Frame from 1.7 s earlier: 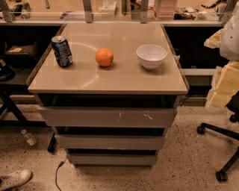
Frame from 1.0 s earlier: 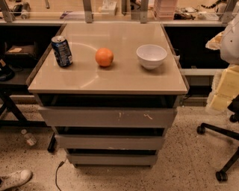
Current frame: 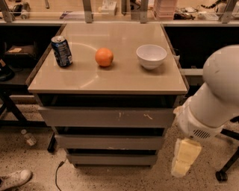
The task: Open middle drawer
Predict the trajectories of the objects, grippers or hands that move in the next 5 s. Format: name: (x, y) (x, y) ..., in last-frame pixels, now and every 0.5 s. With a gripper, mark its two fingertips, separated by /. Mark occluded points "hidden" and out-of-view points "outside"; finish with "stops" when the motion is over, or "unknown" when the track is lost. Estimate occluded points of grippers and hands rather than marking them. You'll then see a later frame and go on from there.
robot gripper: (174, 112)/(176, 175) (169, 119)/(170, 180) (161, 129)/(160, 187) (149, 136)/(146, 190) (134, 140)/(129, 190) (128, 137)/(122, 187) (128, 137)/(122, 187) (126, 135)/(118, 181) (126, 133)/(117, 174) (126, 130)/(117, 169) (126, 129)/(117, 166)

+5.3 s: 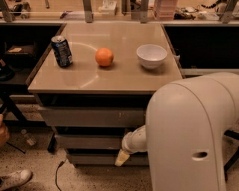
gray drawer: (110, 140) (110, 140) (110, 140) (110, 140) (110, 140) (109, 140) (109, 141) (109, 143) (109, 145) (109, 147) (109, 147)
robot gripper: (125, 129)/(117, 165) (124, 130)/(116, 166) (123, 131)/(115, 166) (122, 134)/(116, 158) (122, 137)/(117, 153) (121, 138)/(118, 151) (122, 140)/(119, 150) (122, 142)/(118, 151) (122, 145)/(118, 153) (122, 148)/(118, 156) (122, 149)/(118, 157)

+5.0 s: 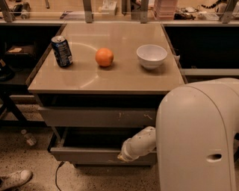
gray drawer: (109, 147) (109, 148) (110, 149) (110, 149) (110, 150) (110, 152) (110, 153) (109, 153) stops
robot gripper: (122, 149)/(118, 157) (123, 150)/(118, 159) (123, 151)/(119, 161) (123, 153)/(119, 162) (124, 155)/(119, 164) (124, 157)/(120, 166) (124, 159)/(121, 168) (125, 160)/(121, 169) (125, 161)/(121, 171) (125, 162)/(121, 171) (125, 163)/(122, 173)

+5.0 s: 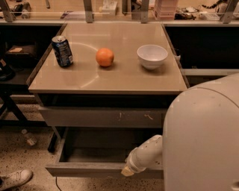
gray drawer: (109, 155) (109, 156) (109, 156) (109, 157) (109, 158) (110, 159) (109, 159) (109, 160) (109, 161) stops
robot gripper: (125, 163)/(122, 173) (126, 165)/(122, 175) (127, 166)/(124, 177) (128, 168)/(124, 179) (128, 170)/(124, 180) (128, 171)/(125, 181) (128, 171)/(124, 182) (129, 173)/(125, 183) (129, 175)/(125, 185) (129, 176)/(125, 186) (129, 178)/(125, 188)

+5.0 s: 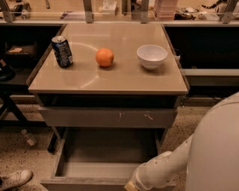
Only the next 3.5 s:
gray drawer: (109, 162) (109, 163) (109, 164) (109, 166) (108, 167) stops
robot gripper: (129, 178)/(125, 188) (130, 179)/(126, 189) (130, 181)/(126, 190) (131, 184)/(127, 190) (132, 186)/(128, 190) (133, 187)/(129, 190) stops

